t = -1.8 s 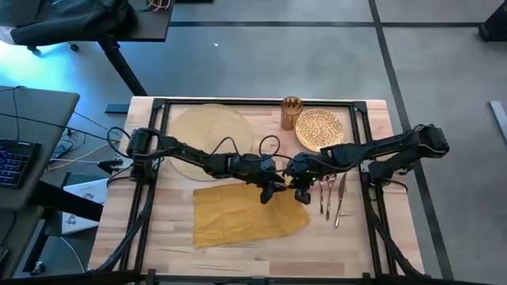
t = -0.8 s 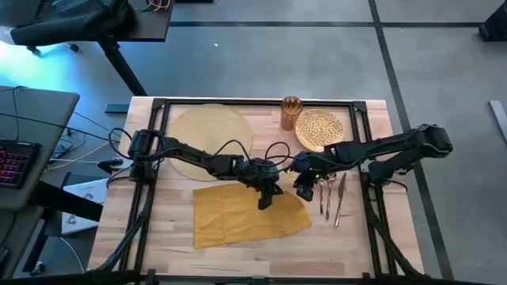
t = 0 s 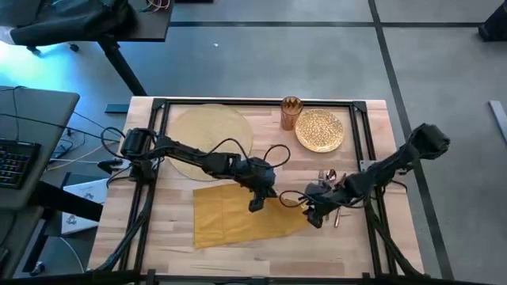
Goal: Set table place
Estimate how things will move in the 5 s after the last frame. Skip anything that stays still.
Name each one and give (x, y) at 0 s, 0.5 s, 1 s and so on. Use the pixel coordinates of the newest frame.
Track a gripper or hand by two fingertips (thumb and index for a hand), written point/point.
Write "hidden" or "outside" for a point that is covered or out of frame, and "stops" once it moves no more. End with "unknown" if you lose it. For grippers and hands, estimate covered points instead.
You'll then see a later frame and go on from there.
yellow cloth napkin: (247, 213) (247, 213) (244, 213) (260, 192) (260, 151) (260, 128) (262, 172) (265, 186) (269, 200) (269, 204) (270, 205)
left gripper: (277, 197)/(277, 196) (276, 197)/(276, 196) (265, 188)/(265, 186) (249, 156)/(249, 154) (242, 135)/(242, 133) (236, 133)/(236, 131) (233, 193)/(233, 190) (240, 203)/(241, 200) (248, 213)/(249, 210) (250, 215)/(251, 212) (252, 219)/(254, 214)
right gripper: (303, 213)/(299, 199) (297, 221)/(293, 211) (300, 210)/(299, 207) (288, 168)/(288, 165) (284, 141)/(284, 139) (281, 137)/(281, 134) (285, 212)/(284, 208) (284, 237)/(283, 233) (282, 262)/(281, 258) (279, 261)/(279, 255) (277, 255)/(276, 244)
hand on the left: outside outside outside outside outside outside (478, 74)/(476, 78) (385, 61)/(384, 65) (293, 48)/(292, 53) (199, 29)/(199, 36) (138, 19)/(138, 27)

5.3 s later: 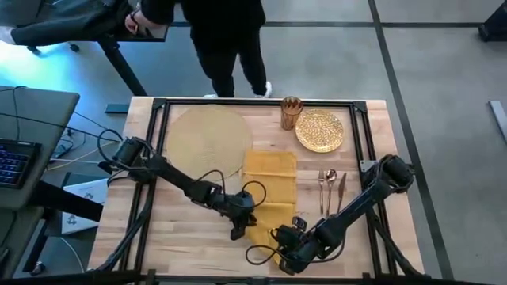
left gripper: (254, 226)/(257, 218) (254, 231)/(258, 222) (252, 233)/(256, 223) (254, 231)/(258, 222) (253, 232)/(257, 223) (250, 234)/(253, 225) (243, 239)/(247, 231) (240, 241)/(244, 232) (239, 243)/(242, 236) (238, 245)/(239, 241) (237, 246)/(238, 244)
right gripper: (279, 252)/(274, 237) (278, 251)/(274, 235) (278, 251)/(274, 235) (278, 251)/(274, 235) (278, 251)/(274, 235) (277, 250)/(273, 234) (270, 243)/(268, 231) (267, 237)/(266, 226) (267, 236)/(266, 226) (270, 238)/(268, 227) (274, 247)/(272, 235)
hand on the left: (129, 21)/(132, 30) outside outside (144, 10)/(144, 17) outside outside outside outside outside outside outside
hand on the right: outside (278, 13)/(280, 18) (305, 9)/(309, 16) outside outside (291, 15)/(295, 21) (307, 29)/(311, 33) outside (326, 11)/(329, 15) (352, 6)/(356, 9) outside

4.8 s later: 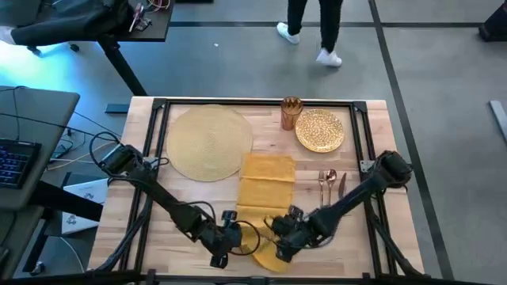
yellow cloth napkin: (265, 211) (265, 211) (265, 211) (267, 210) (268, 209) (268, 206) (268, 201) stops
left gripper: (237, 246)/(238, 244) (237, 246)/(238, 244) (237, 246)/(238, 244) (241, 230)/(241, 227) (244, 213)/(244, 211) (247, 195)/(247, 193) (250, 178)/(250, 176) (251, 174)/(251, 172) (251, 173)/(251, 171) (253, 176)/(253, 169) (252, 171)/(252, 162)
right gripper: (274, 241)/(272, 228) (274, 255)/(273, 247) (274, 268)/(273, 265) (280, 244)/(279, 241) (285, 220)/(284, 217) (286, 199)/(285, 196) (282, 185)/(281, 181) (281, 181)/(281, 178) (279, 181)/(279, 178) (276, 183)/(276, 178) (283, 180)/(284, 172)

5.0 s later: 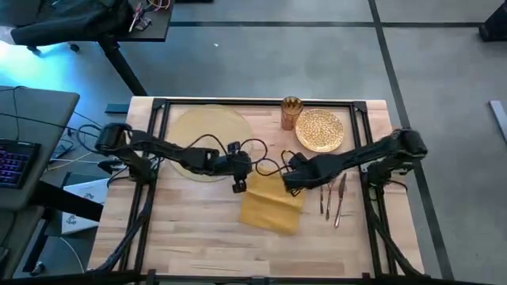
yellow cloth napkin: (272, 200) (271, 201) (271, 201) (271, 201) (272, 202) (274, 193) (277, 185) (277, 182) (277, 179) (265, 193) (261, 196)
left gripper: (252, 171)/(252, 162) (250, 194)/(255, 186) (247, 197)/(252, 188) (244, 197)/(249, 187) (245, 203)/(253, 191) (251, 195)/(258, 181) (252, 198)/(259, 180) (248, 204)/(255, 183) (243, 206)/(250, 185) (224, 232)/(240, 210) (238, 214)/(244, 198)
right gripper: (283, 180)/(284, 172) (291, 207)/(292, 194) (293, 213)/(292, 197) (294, 214)/(292, 196) (294, 214)/(292, 196) (295, 197)/(292, 181) (299, 192)/(295, 178) (301, 193)/(298, 181) (301, 193)/(297, 180) (298, 211)/(295, 193) (292, 211)/(297, 197)

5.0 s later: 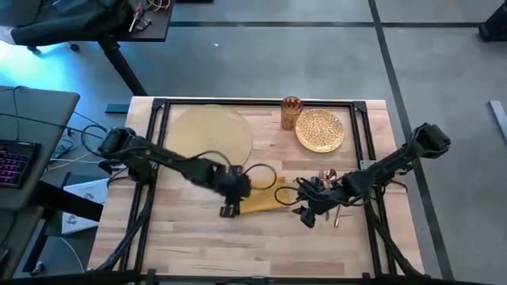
yellow cloth napkin: (261, 196) (262, 197) (235, 217) (195, 217) (177, 212) stops
round woven placemat: (209, 142) (209, 142) (209, 142) (209, 142) (209, 142) (209, 142) (209, 142) (225, 161) (249, 192) (253, 198) (257, 205)
left gripper: (238, 214)/(244, 198) (259, 205)/(262, 195) (239, 227)/(243, 219) (197, 226)/(199, 220) (188, 224)/(190, 218) (207, 212)/(212, 204) (225, 186)/(230, 179) (243, 180)/(245, 177) (256, 207)/(258, 203) (255, 193)/(258, 186) (254, 179)/(258, 169)
right gripper: (292, 211)/(297, 197) (288, 217)/(294, 207) (284, 210)/(288, 204) (280, 207)/(285, 202) (279, 210)/(284, 204) (283, 212)/(287, 206) (297, 198)/(301, 191) (318, 167)/(321, 161) (324, 150)/(326, 144) (329, 137)/(329, 130) (333, 124)/(331, 117)

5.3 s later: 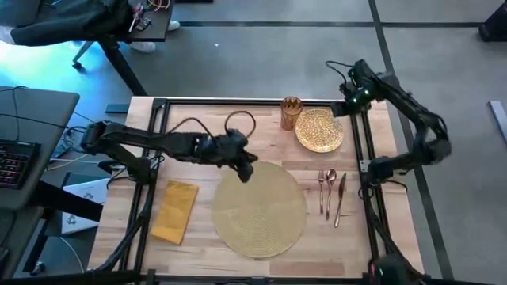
gold patterned plate: (319, 131) (319, 131) (319, 131) (317, 132) (311, 137) (307, 145) (301, 153) (292, 170) (284, 192) (273, 205) (257, 204)
amber drinking cup: (291, 113) (291, 113) (291, 113) (289, 113) (285, 112) (284, 112) (284, 112) (280, 113) (267, 121) (259, 124) (257, 122)
left gripper: (253, 170)/(258, 158) (251, 157)/(257, 148) (251, 153)/(257, 147) (252, 154)/(257, 148) (252, 154)/(258, 148) (253, 154)/(258, 148) (252, 152)/(258, 146) (247, 144)/(253, 138) (234, 134)/(240, 130) (226, 128)/(231, 124) (224, 128)/(230, 124)
right gripper: (336, 116)/(332, 109) (331, 114)/(328, 107) (329, 119)/(326, 113) (328, 123)/(326, 120) (326, 128)/(323, 126) (322, 133)/(320, 131) (315, 137)/(313, 135) (304, 151)/(302, 148) (294, 171)/(293, 169) (283, 184)/(281, 182) (270, 184)/(269, 183)

